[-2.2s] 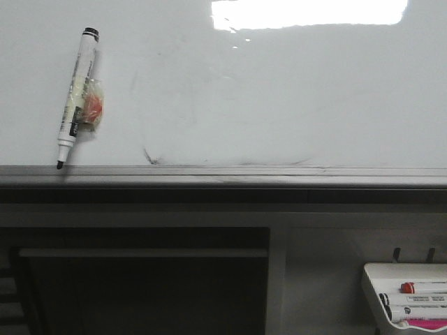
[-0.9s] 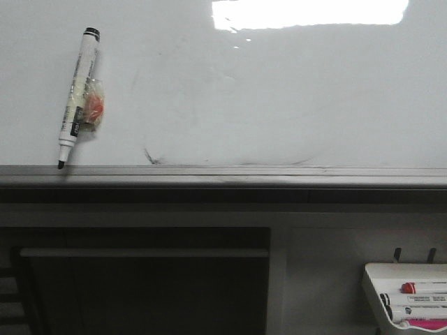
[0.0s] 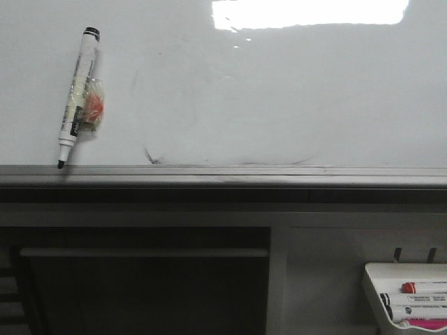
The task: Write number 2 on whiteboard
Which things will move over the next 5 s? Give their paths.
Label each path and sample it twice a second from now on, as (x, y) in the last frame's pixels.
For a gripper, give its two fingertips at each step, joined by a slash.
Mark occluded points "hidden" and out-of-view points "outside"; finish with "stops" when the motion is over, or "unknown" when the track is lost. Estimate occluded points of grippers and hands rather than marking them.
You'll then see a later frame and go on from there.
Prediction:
black whiteboard marker with taped red magnet: (79, 97) (79, 97) (79, 97) (101, 92) (172, 91) (144, 132) (149, 113) (180, 53) (209, 33) (222, 20) (208, 84)
left gripper: outside outside (78, 127)/(69, 120) (97, 147)/(86, 135) (148, 150)/(133, 129) (123, 181)/(114, 151) (103, 146)/(92, 122) (21, 33)/(10, 28) outside outside outside
right gripper: outside outside outside outside outside (176, 96)/(190, 104) (182, 85)/(196, 90) (208, 27)/(219, 32) (230, 15)/(241, 18) outside (227, 64)/(241, 65)

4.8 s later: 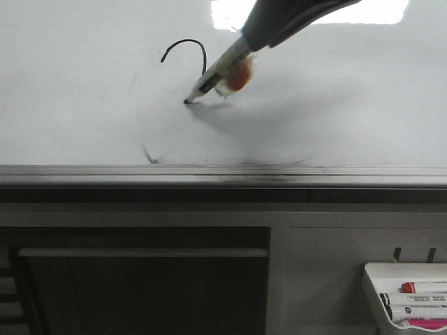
black whiteboard marker with taped red magnet: (228, 64) (223, 90) (215, 87) (137, 96) (106, 92) (53, 50) (94, 70) (101, 82) stops
left gripper: outside outside outside (117, 153)/(91, 107) (110, 145)/(86, 117) (74, 77)/(58, 83) (117, 88)/(107, 106) (102, 68)/(85, 45) outside outside outside
right gripper: (249, 40)/(261, 43) (242, 68)/(256, 69) (237, 57)/(252, 60) (163, 58)/(181, 61) (145, 61)/(166, 64) outside outside outside outside outside outside

